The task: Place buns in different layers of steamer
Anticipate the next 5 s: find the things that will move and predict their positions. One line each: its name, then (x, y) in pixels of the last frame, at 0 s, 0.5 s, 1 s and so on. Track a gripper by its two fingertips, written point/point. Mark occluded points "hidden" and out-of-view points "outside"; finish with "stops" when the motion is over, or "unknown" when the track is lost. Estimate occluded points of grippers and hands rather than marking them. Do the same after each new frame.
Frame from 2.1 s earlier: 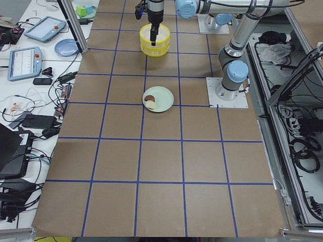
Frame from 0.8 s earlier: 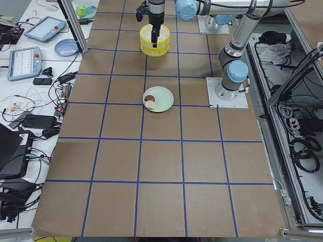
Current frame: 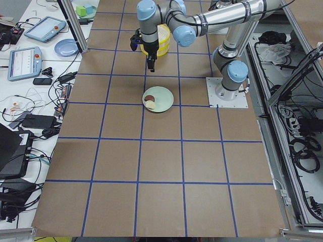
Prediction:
cream bun: (150, 104) (150, 104) (150, 104) (150, 104) (150, 104) (149, 101) (148, 95) (147, 76) (147, 54) (147, 39) (146, 39)
yellow steamer layer: (154, 36) (154, 36) (154, 36) (154, 35) (155, 30) (157, 16) (161, 2) stops
left gripper: (152, 72)/(152, 68) (151, 86)/(151, 82) (149, 100)/(149, 95) (150, 106)/(151, 100) (151, 107)/(152, 102) (149, 103)/(151, 99) (148, 95)/(149, 92) (147, 76)/(149, 73) (147, 54)/(149, 51) (148, 38)/(149, 34) (147, 41)/(148, 36)
right gripper: outside outside (155, 27)/(154, 24) (155, 26)/(154, 24) (155, 19)/(155, 17) outside outside outside outside outside outside

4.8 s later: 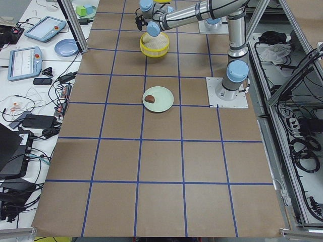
brown bun: (149, 99) (149, 99) (149, 99) (149, 99) (149, 99) (149, 99) (149, 98) (149, 97) (145, 81) (142, 65) (148, 41)
yellow steamer layer: (161, 0) (161, 0) (161, 0) (159, 8) (155, 20) (152, 31) (152, 35) (154, 37) stops
left gripper: (149, 36)/(150, 31) (145, 46)/(146, 42) (142, 57)/(142, 53) (143, 70)/(143, 65) (145, 83)/(146, 79) (147, 97)/(148, 92) (148, 100)/(150, 96) (149, 99)/(150, 95) (146, 83)/(147, 79) (143, 66)/(143, 63) (150, 41)/(151, 38)

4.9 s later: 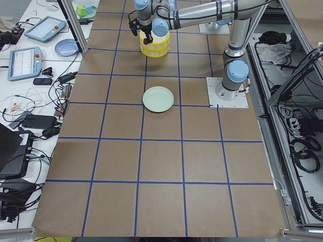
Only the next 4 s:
brown bun: (148, 41) hidden hidden hidden (158, 29) stops
left gripper: (149, 42)/(150, 39) (153, 37)/(154, 33) (157, 31)/(157, 27) (153, 34)/(154, 30) (150, 36)/(151, 33) (152, 37)/(152, 34) (154, 38)/(154, 35) (156, 39)/(156, 36) (156, 40)/(156, 36)

